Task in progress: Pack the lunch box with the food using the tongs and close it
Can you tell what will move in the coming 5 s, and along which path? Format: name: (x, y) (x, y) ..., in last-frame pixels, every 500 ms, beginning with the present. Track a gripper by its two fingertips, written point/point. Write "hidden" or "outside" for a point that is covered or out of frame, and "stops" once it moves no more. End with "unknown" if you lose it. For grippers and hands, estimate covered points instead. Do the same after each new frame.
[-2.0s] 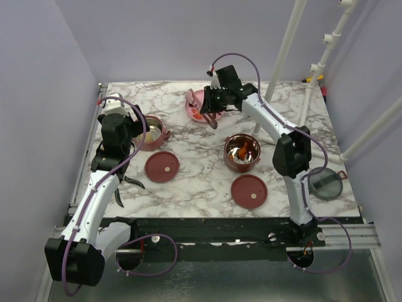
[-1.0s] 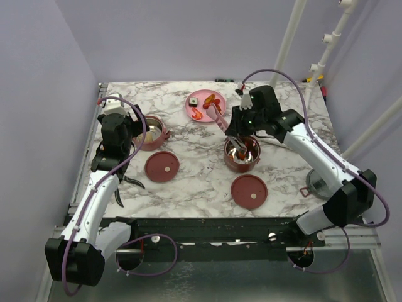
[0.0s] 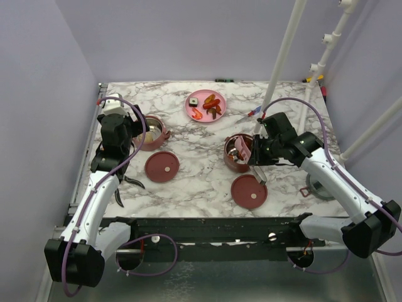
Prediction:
pink-tipped metal tongs: (251, 160) (245, 150) (239, 140) (214, 120) (204, 116) (202, 116) (200, 116) (201, 116) (200, 115) (199, 115) (202, 113)
sushi roll piece: (193, 101) (193, 101) (193, 101) (193, 101) (193, 101) (193, 101) (193, 101) (193, 101) (193, 101) (195, 101) (197, 93)
robot's right gripper: (249, 164)/(254, 163) (249, 163)/(255, 163) (237, 144)/(244, 143) (210, 123)/(215, 122) (203, 119)/(209, 120) (197, 117)/(203, 118) (197, 119)/(204, 119) (197, 119)/(205, 119) (196, 121)/(204, 122) (198, 120)/(204, 120) (202, 114)/(206, 114)

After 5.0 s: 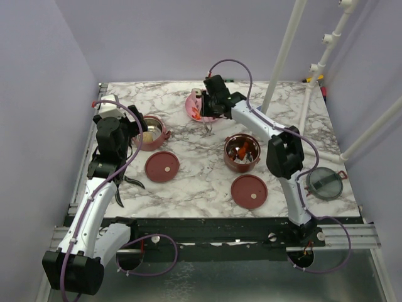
pink-tipped metal tongs: (202, 113) (219, 123) (242, 145) (252, 160) (252, 164) (247, 151) (225, 130) (210, 124) (209, 119) stops
sushi roll piece: (197, 93) (209, 103) (230, 123) (240, 143) (241, 160) stops
robot's right gripper: (201, 114)/(206, 114) (217, 120)/(222, 119) (246, 153)/(251, 152) (253, 167)/(259, 167) (251, 168)/(260, 167) (245, 155)/(254, 154) (224, 136)/(231, 135) (210, 129)/(215, 127) (208, 123)/(213, 121) stops

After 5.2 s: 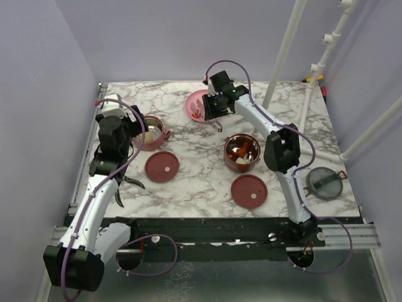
pink-tipped metal tongs: (208, 116) (208, 118) (208, 118) (215, 122) (226, 128) (237, 134) (245, 143) (251, 155) (253, 154) (238, 136) (221, 123)
orange shrimp: (197, 113) (197, 113) (197, 113) (202, 116) (211, 121) (220, 126) (229, 136) (238, 151) (241, 159) stops
robot's right gripper: (205, 120)/(211, 118) (206, 123)/(211, 121) (206, 122)/(211, 121) (206, 120)/(210, 119) (207, 106)/(210, 105) (229, 123)/(233, 121) (255, 161)/(259, 160) (253, 164)/(259, 163) (252, 161)/(259, 161) (239, 139)/(245, 139) (218, 123)/(224, 123)

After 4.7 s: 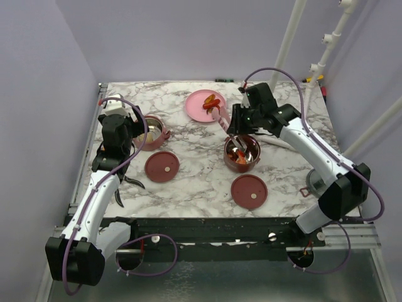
pink-tipped metal tongs: (229, 128) (217, 119) (221, 120) (226, 118) (226, 118) (226, 116) (223, 112) (220, 107) (186, 116) (167, 132) (166, 130)
reddish-brown meat slice: (218, 109) hidden (218, 109) (220, 109) (221, 109) (220, 107) (217, 101) (213, 94) (172, 103) (153, 125) (154, 134)
robot's right gripper: (228, 132)/(235, 131) (215, 122)/(221, 122) (220, 123)/(226, 124) (225, 123)/(230, 123) (224, 122)/(229, 122) (223, 122)/(228, 122) (223, 120)/(227, 120) (219, 110)/(223, 110) (187, 121)/(190, 120) (167, 137)/(170, 136) (165, 136)/(169, 134)

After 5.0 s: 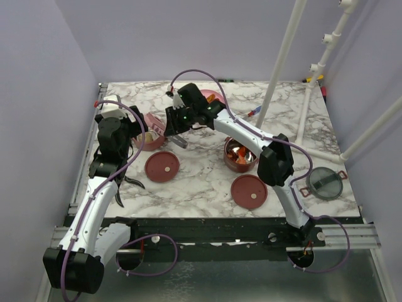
pink-tipped metal tongs: (166, 130) (182, 119) (196, 118) (210, 117) (217, 118) (215, 114) (212, 109) (219, 116) (219, 116) (214, 115) (202, 125)
robot's left gripper: (120, 118)/(141, 114) (114, 119)/(136, 113) (115, 119)/(136, 114) (115, 119)/(136, 114) (115, 119)/(136, 114) (114, 119)/(136, 114) (115, 119)/(136, 114) (115, 119)/(137, 114) (115, 119)/(137, 114) (121, 117)/(142, 112) (153, 123)/(167, 117)
robot's right gripper: (165, 136)/(169, 134) (183, 123)/(188, 121) (215, 116)/(221, 115) (216, 121)/(223, 122) (215, 121)/(223, 123) (214, 117)/(221, 119) (211, 110)/(218, 113) (216, 116)/(223, 119) (217, 117)/(224, 119) (214, 121)/(220, 121) (202, 129)/(207, 128)

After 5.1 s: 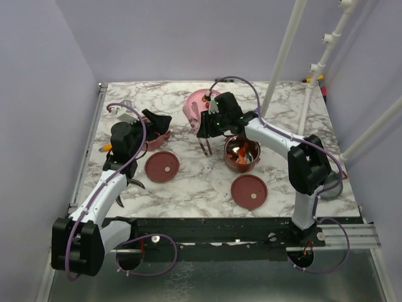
pink-tipped metal tongs: (199, 129) (192, 125) (189, 130) (188, 133) (189, 134) (191, 134) (192, 134) (197, 128) (205, 122) (212, 116) (214, 114)
robot's left gripper: (157, 122)/(170, 116) (172, 126)/(182, 119) (181, 130)/(191, 122) (179, 126)/(186, 120) (184, 124)/(186, 121) (185, 127)/(186, 124) (184, 128)/(185, 125) (181, 129)/(186, 121) (140, 112)/(154, 106) (122, 118)/(140, 114) (124, 119)/(143, 116)
robot's right gripper: (198, 135)/(204, 134) (192, 133)/(197, 131) (188, 139)/(193, 135) (186, 142)/(191, 138) (189, 143)/(194, 138) (190, 148)/(199, 141) (191, 146)/(197, 142) (198, 140)/(204, 137) (206, 126)/(212, 125) (212, 124)/(220, 124) (212, 121)/(219, 122)

